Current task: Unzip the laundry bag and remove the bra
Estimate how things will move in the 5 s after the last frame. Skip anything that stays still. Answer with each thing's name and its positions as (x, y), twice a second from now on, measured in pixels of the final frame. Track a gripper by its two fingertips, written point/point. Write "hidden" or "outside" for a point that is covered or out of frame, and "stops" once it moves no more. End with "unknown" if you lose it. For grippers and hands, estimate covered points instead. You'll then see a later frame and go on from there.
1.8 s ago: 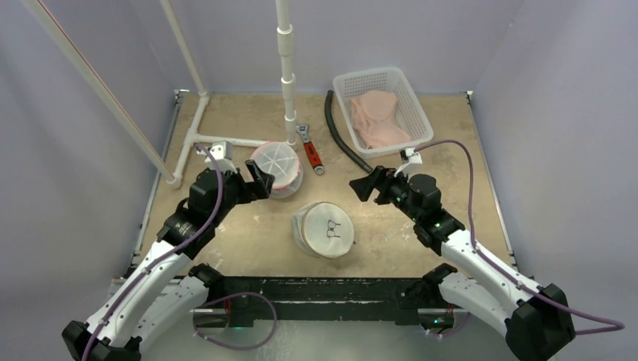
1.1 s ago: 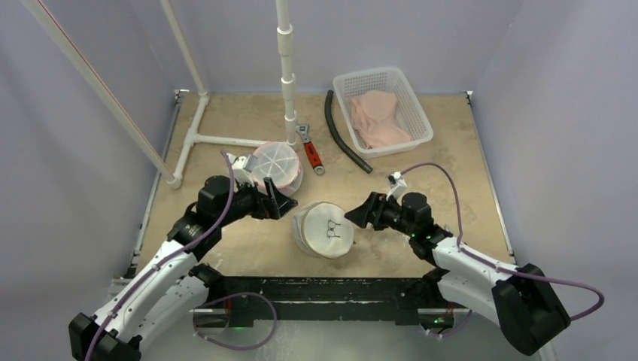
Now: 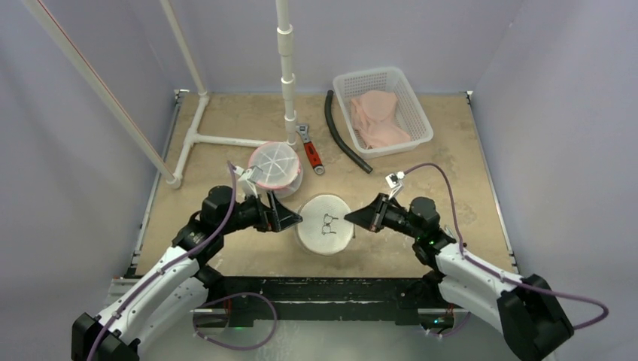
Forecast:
cream round mesh laundry bag with bra logo: (326, 224) (337, 202) (342, 198) (342, 201) (332, 201) (332, 200) (342, 202) (334, 197) (335, 194) (341, 195) (345, 195)
robot's left gripper: (286, 217)/(301, 218) (299, 212)/(312, 210) (321, 222)/(334, 216) (326, 218)/(335, 212) (330, 213)/(331, 213) (322, 203)/(323, 203) (327, 212)/(328, 213) (323, 207)/(324, 207) (325, 204)/(325, 205) (328, 205)/(329, 205) (311, 218)/(320, 219)
robot's right gripper: (345, 216)/(345, 216) (360, 192)/(360, 192) (363, 191)/(363, 191) (363, 196)/(363, 196) (355, 205)/(358, 208) (352, 205)/(361, 204) (354, 206)/(356, 203) (356, 212)/(360, 207) (356, 210)/(360, 206) (357, 202)/(357, 202) (360, 203)/(360, 203)

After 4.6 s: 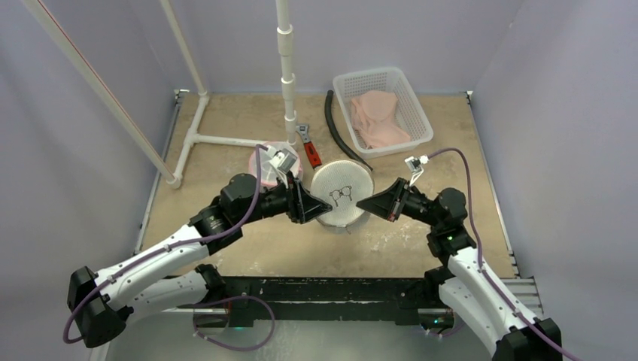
cream round mesh laundry bag with bra logo: (342, 195) (346, 195) (350, 195) (351, 196) (350, 197) (332, 194) (325, 190) stops
robot's left gripper: (326, 201)/(331, 206) (309, 224)/(317, 222) (322, 212)/(329, 206) (330, 206)/(336, 199) (335, 202)/(336, 202) (323, 190)/(323, 189) (315, 188)/(316, 188) stops
robot's right gripper: (357, 202)/(357, 202) (362, 199)/(362, 199) (361, 198)/(361, 198) (361, 200)/(361, 200) (358, 205)/(361, 206) (353, 189)/(370, 182) (346, 195)/(372, 192) (332, 213)/(344, 208) (323, 213)/(331, 210) stops

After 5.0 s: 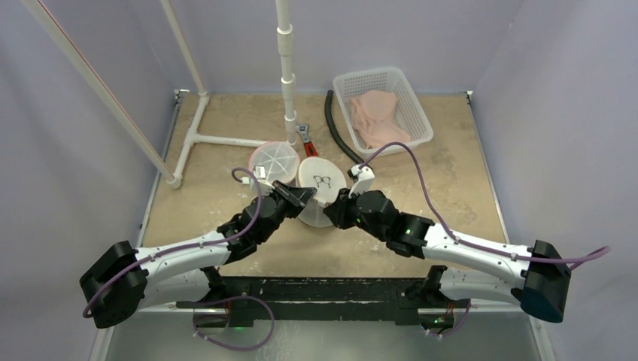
cream round mesh laundry bag with bra logo: (322, 190) (322, 191) (324, 193) (330, 195) (332, 198) (331, 201) (332, 200) (332, 195) (328, 191) (337, 192) (350, 190)
robot's left gripper: (314, 189)/(314, 188) (314, 190)/(315, 189) (320, 195)/(321, 195) (325, 195)/(326, 195) (312, 203)/(322, 197) (336, 219)/(347, 211) (336, 206)/(342, 201) (331, 195)/(332, 194) (319, 191)/(320, 191) (327, 193)/(328, 193) (318, 199)/(330, 195)
robot's right gripper: (324, 209)/(327, 208) (328, 209)/(328, 209) (340, 213)/(340, 213) (360, 206)/(360, 206) (363, 205)/(363, 205) (361, 208)/(361, 208) (358, 209)/(358, 209) (351, 211)/(351, 211) (355, 206)/(355, 206) (372, 199)/(372, 199) (370, 200)/(370, 200)

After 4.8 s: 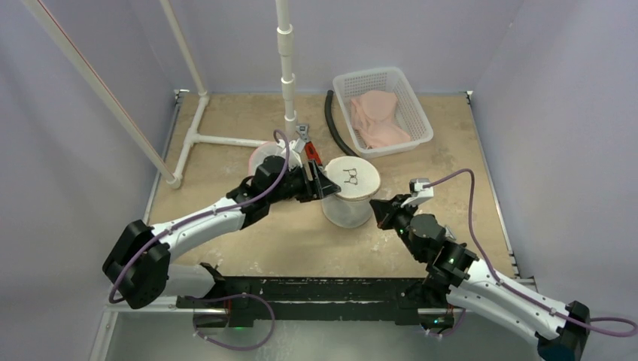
cream round mesh laundry bag with bra logo: (350, 190) (350, 190) (348, 190) (341, 189) (334, 187) (328, 186) (341, 186) (343, 187) (344, 188) (346, 187) (341, 185)
robot's left gripper: (327, 191)/(339, 189) (330, 208)/(342, 201) (346, 203)/(355, 196) (342, 190)/(342, 190) (326, 189)/(327, 189) (314, 188)/(315, 187) (314, 184)/(324, 180) (335, 202)/(346, 194) (345, 203)/(357, 193) (351, 191)/(352, 190) (329, 182)/(330, 182)
robot's right gripper: (372, 200)/(372, 200) (367, 202)/(367, 202) (363, 204)/(363, 204) (359, 206)/(359, 206) (361, 206)/(361, 206) (364, 199)/(364, 199) (367, 196)/(367, 196) (365, 199)/(365, 199) stops

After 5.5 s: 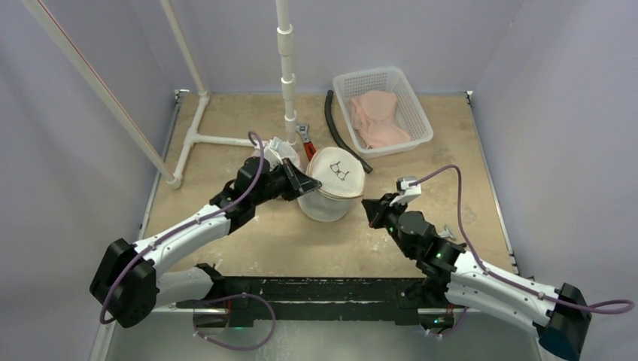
cream round mesh laundry bag with bra logo: (332, 183) (337, 197) (338, 197) (336, 197) (338, 194) (338, 187) (337, 184) (335, 185) (332, 185) (328, 184) (328, 191)
robot's left gripper: (319, 183)/(320, 183) (311, 188)/(323, 183) (337, 205)/(351, 197) (342, 203)/(358, 192) (342, 194)/(350, 187) (339, 186)/(340, 185) (333, 186)/(334, 186) (330, 187)/(331, 187) (328, 188)/(328, 187) (324, 187)/(325, 187) (328, 193)/(330, 193)
robot's right gripper: (364, 199)/(364, 199) (363, 200)/(363, 200) (362, 201)/(362, 201) (360, 202)/(360, 202) (359, 203)/(359, 203) (359, 205)/(359, 205) (364, 203)/(364, 203) (363, 203)/(363, 203) (363, 201)/(363, 201) (352, 198)/(372, 197) (347, 189)/(367, 189)

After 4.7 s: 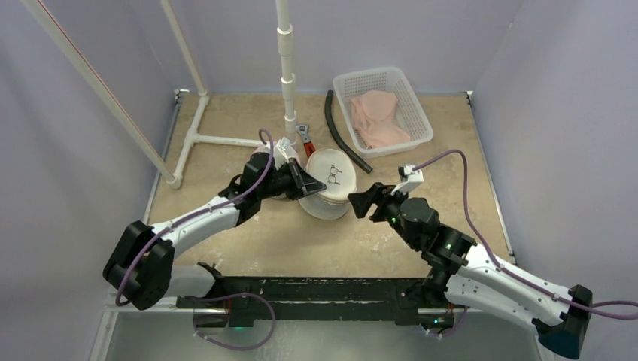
cream round mesh laundry bag with bra logo: (328, 183) (328, 198) (329, 200) (327, 200) (326, 200) (327, 201) (328, 203) (330, 205) (332, 209) (336, 215) (340, 222)
robot's left gripper: (324, 187)/(325, 186) (327, 203)/(333, 203) (300, 200)/(314, 201) (316, 180)/(332, 181) (298, 192)/(315, 192) (303, 196)/(315, 197) (312, 193)/(313, 193) (337, 200)/(337, 200) (352, 233)/(357, 244) (347, 226)/(364, 254) (305, 198)/(332, 209)
robot's right gripper: (350, 194)/(369, 193) (350, 191)/(370, 191) (355, 198)/(374, 198) (351, 207)/(370, 205) (351, 208)/(369, 207) (351, 207)/(369, 205) (355, 205)/(374, 204) (367, 183)/(388, 182) (379, 180)/(401, 180) (375, 189)/(397, 190) (353, 205)/(373, 204)

